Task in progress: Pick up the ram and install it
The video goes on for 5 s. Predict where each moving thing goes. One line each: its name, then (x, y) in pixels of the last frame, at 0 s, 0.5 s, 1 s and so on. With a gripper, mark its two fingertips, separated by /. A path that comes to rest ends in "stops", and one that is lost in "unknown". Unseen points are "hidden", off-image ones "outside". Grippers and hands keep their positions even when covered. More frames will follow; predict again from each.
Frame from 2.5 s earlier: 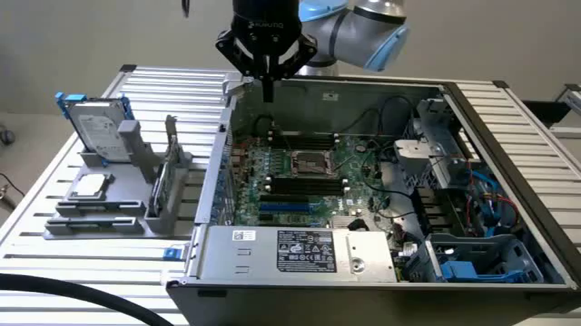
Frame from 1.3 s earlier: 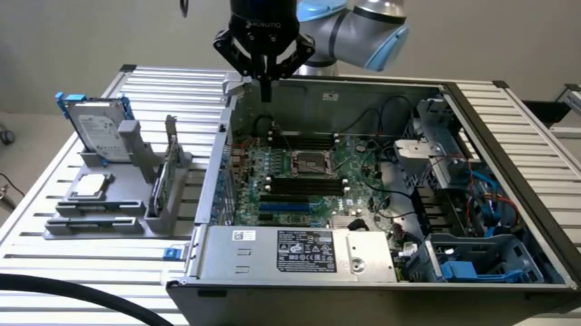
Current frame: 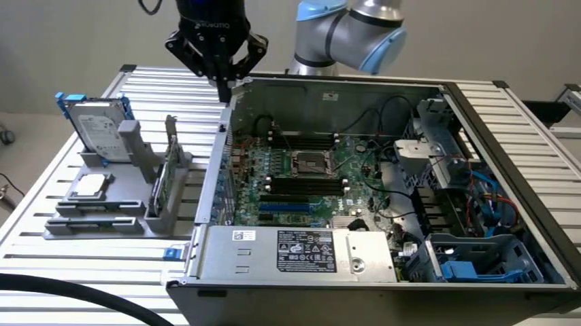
gripper: (226, 97)/(225, 97) (210, 98)/(210, 98) (195, 100)/(194, 100) (180, 101)/(179, 101) (164, 104)/(164, 104) (150, 107)/(149, 107) (134, 111)/(134, 111) (119, 115)/(119, 115) (105, 120)/(104, 119) (96, 126)/(95, 126) (90, 133)/(89, 133)

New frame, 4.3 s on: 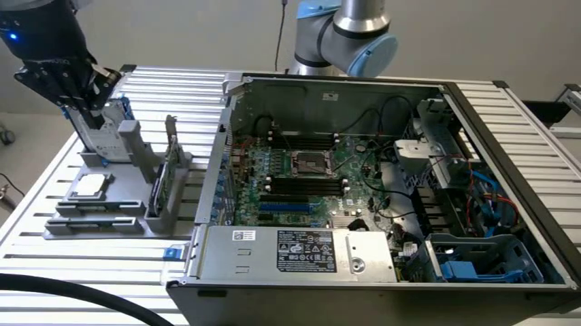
gripper: (99, 123)/(98, 123) (92, 131)/(91, 131) (86, 137)/(86, 137) (81, 142)/(81, 142) (76, 147)/(75, 147) (72, 149)/(72, 149) stops

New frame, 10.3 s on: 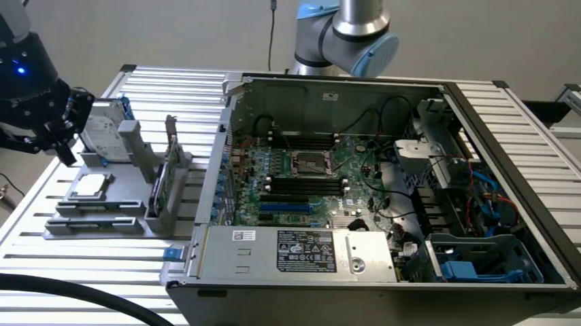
gripper: (68, 161)/(67, 161) (68, 162)/(68, 162) (69, 163)/(69, 163) (70, 165)/(70, 165) (72, 167)/(71, 167) (74, 170)/(74, 171) (73, 174)/(73, 174) (70, 177)/(70, 177) (72, 180)/(72, 181) (73, 184)/(73, 185) (70, 191)/(69, 192)

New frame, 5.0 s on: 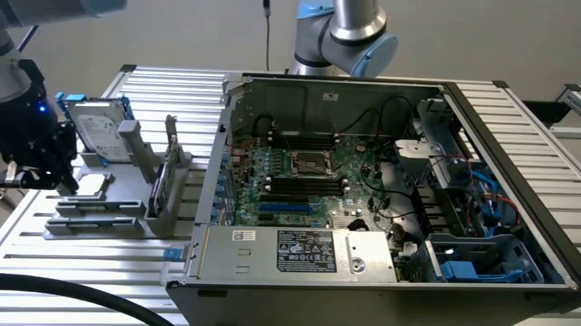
gripper: (70, 191)/(69, 192) (73, 193)/(66, 204) (75, 198)/(68, 209) (77, 202)/(71, 213) (80, 206)/(75, 217) (83, 209)/(78, 219) (85, 211)/(80, 222) (87, 213)/(83, 224) (87, 216)/(84, 226) stops

